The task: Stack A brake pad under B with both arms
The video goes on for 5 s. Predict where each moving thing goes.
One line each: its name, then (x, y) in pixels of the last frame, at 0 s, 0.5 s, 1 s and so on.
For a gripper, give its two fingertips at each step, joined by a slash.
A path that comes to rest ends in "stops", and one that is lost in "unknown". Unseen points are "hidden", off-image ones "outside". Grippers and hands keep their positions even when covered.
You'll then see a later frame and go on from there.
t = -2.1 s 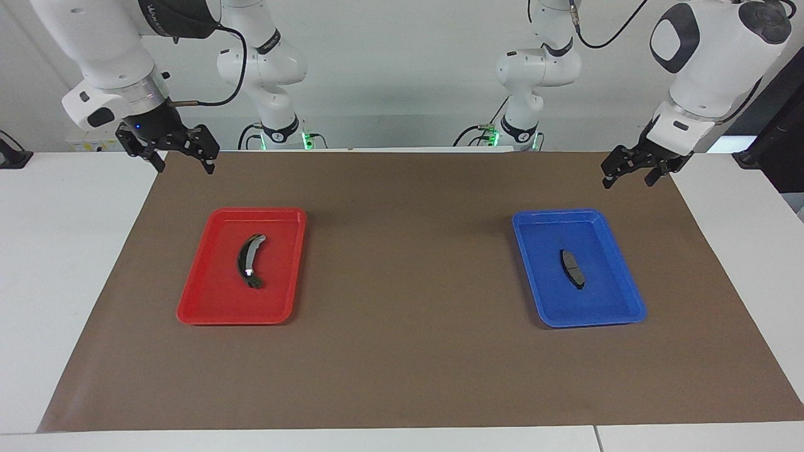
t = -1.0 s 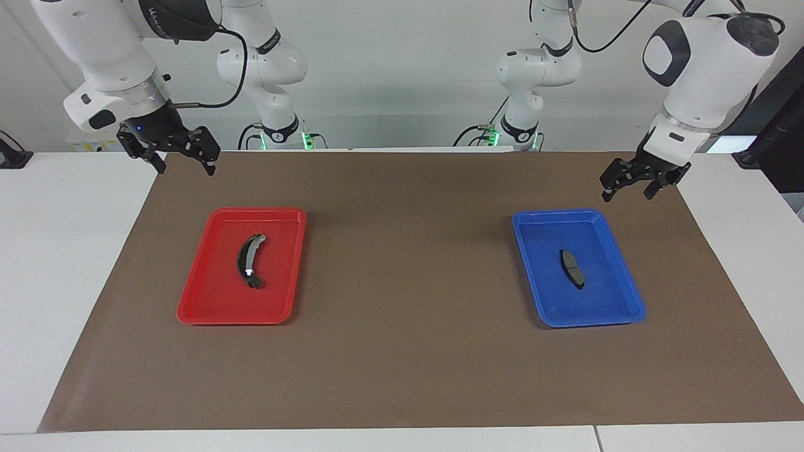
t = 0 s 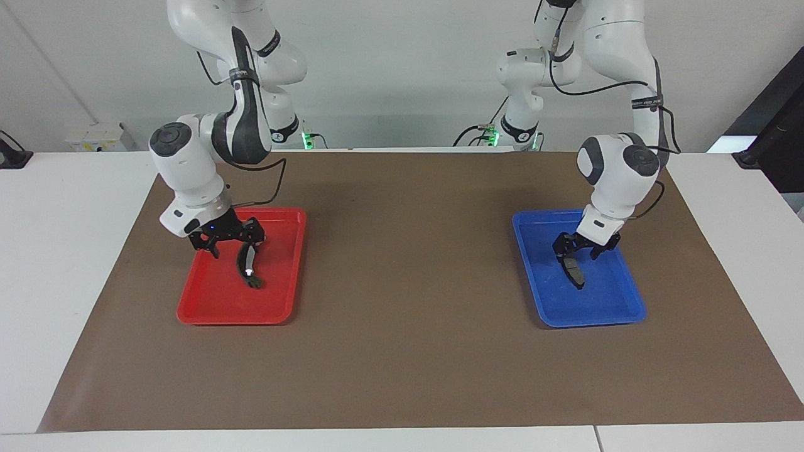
small dark brake pad: (573, 267) (573, 267) (569, 266) (527, 254) (452, 256) (425, 265) stops
curved black and silver brake pad: (251, 260) (251, 260) (251, 260) (252, 259) (251, 258) (248, 258) (260, 256) (311, 251) (380, 248) (411, 261) (417, 260)
robot's left gripper: (563, 259)/(594, 256) (560, 263)/(580, 261) (571, 257)/(584, 256) (512, 245)/(526, 244) (442, 246)/(455, 247) (415, 257)/(429, 258) (414, 257)/(448, 258) (490, 244)/(525, 239) (571, 227)/(608, 224) (612, 187)/(653, 185) (621, 175)/(661, 173)
robot's right gripper: (218, 256)/(255, 251) (228, 264)/(263, 257) (231, 266)/(265, 260) (236, 267)/(261, 262) (240, 267)/(256, 264) (234, 266)/(250, 264) (242, 266)/(259, 263) (306, 252)/(323, 252) (372, 249)/(389, 250) (396, 263)/(412, 264) (403, 264)/(419, 264)

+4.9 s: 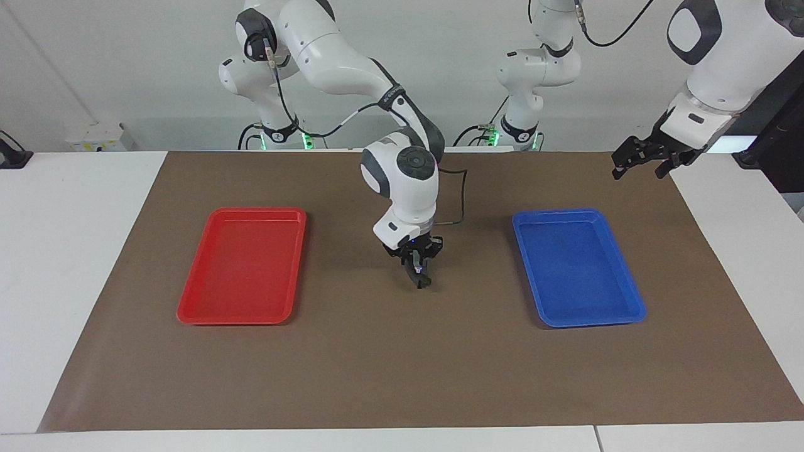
robot's right gripper: (404, 263)/(419, 264) (401, 263)/(416, 263) (402, 266)/(417, 266) (401, 266)/(416, 265) (401, 266)/(416, 265) (401, 266)/(417, 266) (394, 265)/(426, 265) (364, 265)/(402, 268) (257, 242)/(299, 247) (201, 202)/(243, 206) (173, 160)/(217, 165)

